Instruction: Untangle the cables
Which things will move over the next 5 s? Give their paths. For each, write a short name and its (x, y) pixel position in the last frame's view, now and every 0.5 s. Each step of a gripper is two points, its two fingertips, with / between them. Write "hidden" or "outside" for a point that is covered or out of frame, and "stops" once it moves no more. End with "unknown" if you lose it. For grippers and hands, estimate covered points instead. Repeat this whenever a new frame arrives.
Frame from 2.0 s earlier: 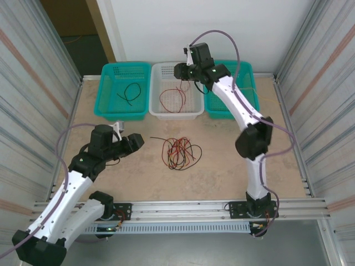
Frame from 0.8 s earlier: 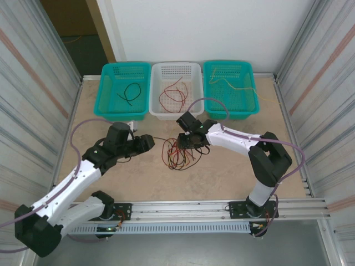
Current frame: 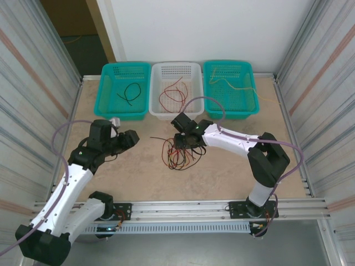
long red cable: (179, 150) (179, 150) (179, 150) (179, 150) (175, 149) (171, 147) (173, 145) (173, 145) (170, 143) (162, 141) (155, 139)
red cable: (176, 154) (176, 154) (176, 154) (176, 154) (174, 153) (172, 152) (174, 151) (174, 151) (178, 154) (173, 156) (162, 156)
black cable: (185, 156) (185, 156) (185, 156) (185, 156) (184, 156) (182, 156) (181, 156) (181, 156) (186, 157) (183, 157) (176, 157)
black cable: (173, 153) (173, 153) (173, 153) (173, 153) (172, 153) (171, 152) (173, 152) (173, 152) (175, 154) (170, 156) (160, 157)
yellow cable: (177, 156) (177, 156) (177, 156) (177, 156) (175, 155) (173, 154) (174, 154) (175, 154) (180, 154) (175, 154) (164, 154)
robot's left gripper: (131, 141)/(138, 137) (132, 144)/(139, 140) (140, 148)/(147, 144) (148, 150)/(155, 147) (148, 150)/(155, 146) (158, 150)/(165, 147) (169, 153)/(172, 153) (169, 151)/(172, 150) (158, 140)/(158, 140) (126, 138)/(126, 138) (137, 122)/(138, 122)
robot's right gripper: (178, 144)/(186, 143) (175, 144)/(183, 143) (180, 143)/(185, 143) (183, 145)/(188, 144) (180, 146)/(181, 146) (174, 142)/(174, 142) (175, 141)/(175, 141) (175, 141)/(176, 141) (183, 144)/(183, 144) (187, 147)/(191, 147) (171, 140)/(185, 134)

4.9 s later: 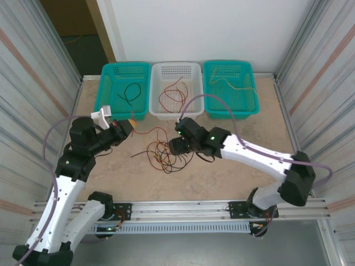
long red cable: (154, 140) (158, 135) (161, 132) (163, 129) (165, 131) (169, 141) (174, 123) (172, 117) (173, 115) (173, 113) (179, 110)
red cable: (161, 156) (163, 155) (164, 154) (165, 153) (166, 152) (167, 154) (169, 153) (171, 153) (172, 153) (173, 153) (174, 160)
black cable: (160, 157) (161, 157) (162, 157) (163, 157) (163, 156) (163, 156) (164, 154) (165, 154) (166, 154) (168, 155) (168, 160)
robot's left gripper: (135, 124)/(135, 124) (150, 119)/(150, 119) (151, 118)/(151, 118) (150, 118)/(150, 118) (133, 121)/(134, 121) (122, 126)/(131, 119) (136, 135)/(141, 130) (166, 138)/(176, 142) (182, 136)/(189, 142) (188, 137)/(191, 139) (183, 143)/(184, 143)
robot's right gripper: (174, 146)/(187, 141) (156, 132)/(169, 124) (151, 112)/(161, 108) (156, 112)/(156, 112) (165, 123)/(166, 123) (168, 133)/(168, 133) (174, 109)/(174, 109) (170, 108)/(170, 108) (167, 108)/(167, 108) (169, 103)/(169, 103) (183, 96)/(183, 97)

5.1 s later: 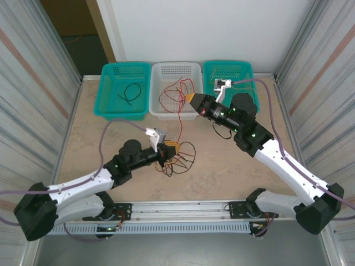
long red cable: (181, 110) (131, 132) (133, 129) (134, 125) (131, 117) (123, 105) (123, 98) (137, 93) (142, 99) (144, 101) (154, 87)
red cable: (174, 161) (169, 157) (170, 160) (172, 162) (172, 154) (171, 141) stops
black cable: (181, 158) (179, 161) (179, 167) (180, 172) (179, 159) (178, 139) stops
black cable: (168, 162) (165, 160) (167, 163) (170, 167) (169, 160) (167, 151) stops
yellow cable: (169, 159) (163, 157) (166, 163) (170, 169) (171, 157) (173, 142) (175, 147) stops
robot's left gripper: (180, 145)/(180, 145) (165, 132)/(165, 132) (170, 137)/(170, 137) (171, 138)/(171, 138) (165, 126)/(165, 126) (163, 114)/(163, 114) (158, 104)/(158, 104) (168, 100)/(168, 100) (168, 100)/(168, 100) (165, 102)/(165, 101) (164, 101)/(164, 101)
robot's right gripper: (188, 96)/(188, 96) (187, 119)/(194, 123) (166, 131)/(171, 133) (158, 133)/(159, 134) (176, 126)/(176, 126) (183, 129)/(186, 132) (200, 128)/(208, 133) (185, 118)/(196, 114) (168, 118)/(175, 116) (166, 116)/(169, 115) (165, 118)/(165, 118)

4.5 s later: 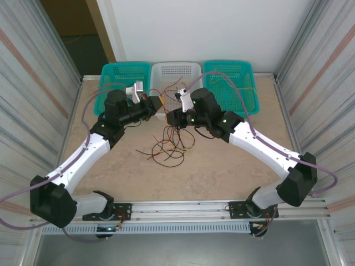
long red cable: (144, 101) (154, 87) (165, 73) (175, 69) (178, 87) stops
black cable: (179, 141) (179, 141) (179, 141) (179, 141) (179, 141) (179, 141) (179, 141) (178, 142) (177, 137) (176, 133) (176, 131)
robot's left gripper: (165, 102)/(166, 101) (164, 101)/(164, 101) (151, 117)/(158, 111) (135, 137)/(146, 133) (135, 145)/(146, 141) (138, 148)/(147, 144) (138, 149)/(147, 145) (136, 144)/(145, 140) (147, 136)/(153, 134) (167, 130)/(172, 133) (173, 129)/(182, 138)
robot's right gripper: (166, 116)/(169, 115) (165, 118)/(165, 118) (175, 97)/(175, 97) (187, 67)/(188, 67) (189, 100)/(197, 102) (176, 123)/(188, 123) (169, 144)/(179, 142) (171, 136)/(171, 136) (173, 123)/(173, 123) (177, 116)/(177, 116) (176, 114)/(176, 114)

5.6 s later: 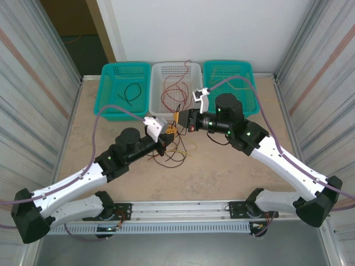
black cable: (176, 130) (167, 114) (161, 118) (135, 97) (116, 94) (120, 73) (122, 93) (126, 101) stops
robot's left gripper: (176, 130)/(176, 130) (161, 106)/(162, 107) (159, 105)/(160, 105) (133, 85)/(133, 85) (115, 60)/(115, 60) (115, 44)/(116, 43) (123, 85)/(131, 79) (130, 114)/(140, 112) (144, 150)/(150, 148) (146, 148)/(151, 146) (146, 147)/(151, 145)
robot's right gripper: (175, 115)/(175, 115) (183, 123)/(193, 124) (178, 133)/(188, 135) (176, 143)/(184, 144) (177, 143)/(185, 144) (178, 142)/(186, 143) (179, 142)/(187, 143) (176, 140)/(185, 141) (180, 145)/(188, 145) (181, 146)/(187, 146) (183, 154)/(188, 153)

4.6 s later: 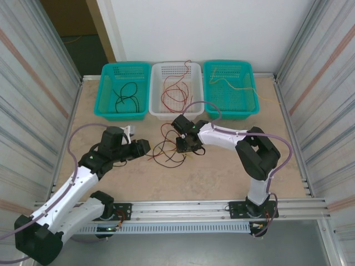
red cable: (167, 140) (167, 140) (167, 140) (167, 140) (167, 137) (150, 157) (144, 166) stops
black cable: (166, 151) (166, 151) (166, 151) (166, 151) (166, 147) (161, 149) (165, 141) (172, 136) (177, 141) (172, 144) (165, 147)
yellow cable: (178, 149) (178, 149) (178, 150) (177, 149) (175, 146) (169, 144) (169, 136) (176, 133) (173, 136) (170, 138) (166, 139)
robot's left gripper: (146, 148)/(151, 146) (146, 146)/(151, 144) (147, 146)/(152, 145) (148, 147)/(153, 145) (148, 145)/(154, 143) (152, 140)/(159, 137) (155, 141)/(162, 138) (149, 146)/(157, 143) (151, 136)/(160, 134) (166, 139)/(172, 138) (157, 138)/(158, 138)
robot's right gripper: (181, 149)/(187, 148) (183, 155)/(188, 154) (192, 140)/(200, 139) (188, 143)/(195, 141) (188, 144)/(188, 144) (178, 141)/(178, 141) (183, 133)/(184, 133) (197, 126)/(198, 126) (192, 132)/(193, 132) (185, 135)/(185, 135) (191, 133)/(192, 133)

